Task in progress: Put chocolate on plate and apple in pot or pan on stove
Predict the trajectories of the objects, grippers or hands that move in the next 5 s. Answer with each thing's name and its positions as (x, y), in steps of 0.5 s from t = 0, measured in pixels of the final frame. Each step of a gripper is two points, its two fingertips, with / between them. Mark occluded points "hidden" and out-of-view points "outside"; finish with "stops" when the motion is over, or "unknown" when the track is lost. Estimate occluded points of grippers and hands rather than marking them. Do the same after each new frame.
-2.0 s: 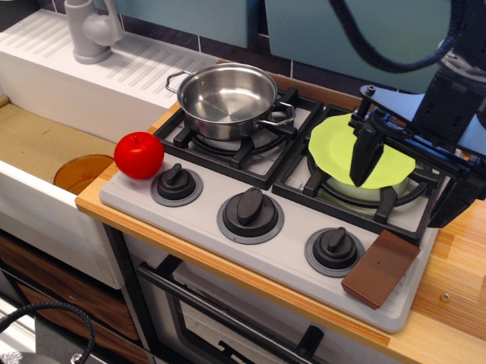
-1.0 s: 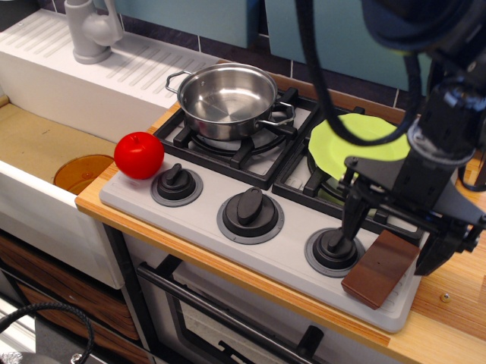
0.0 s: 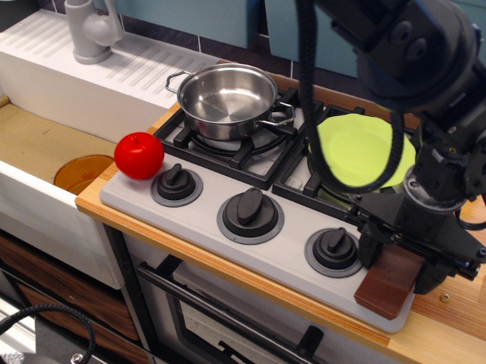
brown chocolate bar: (391, 279) (378, 239) (363, 115) (343, 88) (345, 128) (349, 140) stops
black robot gripper: (365, 265)/(420, 293) (353, 228)/(407, 256) (340, 106)/(396, 140) (326, 80)/(371, 108) (333, 121)/(371, 144) (322, 135)/(373, 163) (323, 105)/(379, 136) (317, 84)/(374, 117) (316, 81)/(373, 115) (223, 42)/(279, 74) (120, 14)/(167, 48)

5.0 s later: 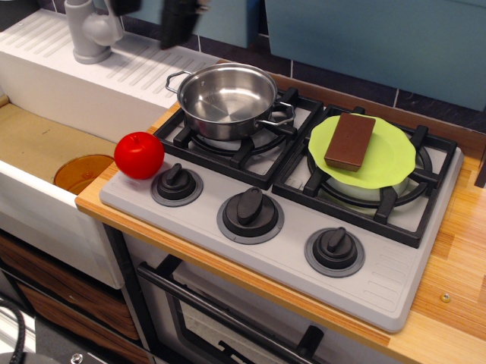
red apple: (139, 155) (139, 155) (139, 155) (139, 155) (139, 155) (138, 154) (135, 146) (133, 131) (141, 71) (201, 67) (257, 78)
black robot gripper: (120, 14)/(167, 48) (103, 32)/(146, 64) (109, 64)/(149, 95) (110, 75)/(151, 105) (120, 127)/(160, 158) (113, 142)/(153, 173) (115, 149)/(153, 177) (112, 134)/(149, 163) (115, 74)/(159, 105) (175, 72)/(222, 101) (229, 80)/(276, 109)

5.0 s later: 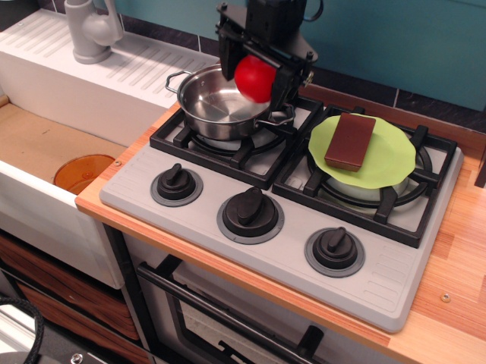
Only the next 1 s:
red apple: (257, 78) (213, 93) (208, 91)
black robot gripper: (229, 80)/(276, 109) (227, 68)/(273, 97) (230, 80)/(279, 111)

